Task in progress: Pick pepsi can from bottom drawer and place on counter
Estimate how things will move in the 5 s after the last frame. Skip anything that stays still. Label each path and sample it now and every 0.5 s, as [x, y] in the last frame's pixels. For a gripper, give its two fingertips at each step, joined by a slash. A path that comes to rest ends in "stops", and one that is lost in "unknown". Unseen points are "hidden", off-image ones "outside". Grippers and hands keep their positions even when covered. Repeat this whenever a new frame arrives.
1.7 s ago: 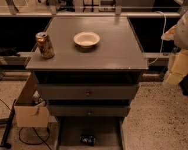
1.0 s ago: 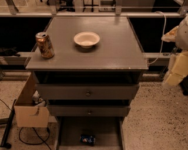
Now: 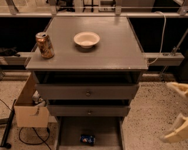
robot gripper: [167, 84]/[160, 138] [153, 90]/[148, 142] [146, 93]/[141, 142] [143, 95]/[136, 141] [142, 97]/[135, 141] [142, 99]/[135, 142] [137, 104]/[130, 145] [132, 111]/[124, 149] [127, 115]/[120, 149] [124, 118]/[118, 149] [119, 121]/[114, 149]

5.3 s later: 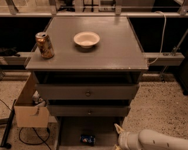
robot gripper: [115, 124]/[110, 149] [114, 124]/[107, 149] [112, 125]/[103, 149] [109, 126]/[100, 149] [105, 127]/[95, 149] [101, 127]/[92, 149] [99, 127]/[88, 149] [97, 128]/[88, 149] [96, 129]/[87, 149] [94, 131]/[87, 148] [92, 134]/[87, 144]

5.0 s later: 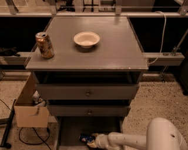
blue pepsi can: [87, 139] [87, 139] [87, 139] [88, 138] [90, 136] [100, 134] [112, 131] [116, 131] [117, 129] [118, 126] [120, 119]
robot gripper: [92, 134]/[87, 144] [92, 134]/[87, 143] [92, 134]/[87, 143] [92, 133]/[88, 143] [96, 131]/[91, 142] [105, 129]/[101, 140] [117, 127]/[112, 139] [123, 127]/[117, 139] [125, 125]/[118, 138] [126, 121]/[119, 135] [127, 113]/[120, 129]

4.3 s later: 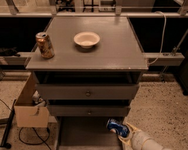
blue pepsi can: [118, 128] [119, 122] [121, 115] [120, 108] [119, 104] [123, 99] [129, 87] [133, 69] [134, 63] [125, 56] [117, 50]
robot gripper: [125, 123]/[118, 137] [126, 116]/[120, 131] [127, 109]/[121, 125] [127, 101]/[122, 118] [125, 96]/[121, 115] [129, 90]/[126, 110] [137, 79]/[131, 99] [143, 63]/[133, 80] [144, 57]/[132, 74] [135, 51]/[125, 67] [126, 45]/[117, 61]

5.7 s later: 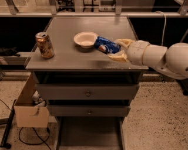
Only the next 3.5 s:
blue pepsi can: [107, 46] [105, 47] [106, 48] [110, 49] [113, 50] [113, 50] [114, 49] [116, 48]
robot gripper: [115, 41]/[108, 55] [113, 42]/[106, 55] [114, 43]/[107, 56] [117, 43]/[111, 56] [120, 44]/[114, 56] [120, 44]/[114, 56] [120, 43]/[115, 55] [127, 35]/[114, 62]

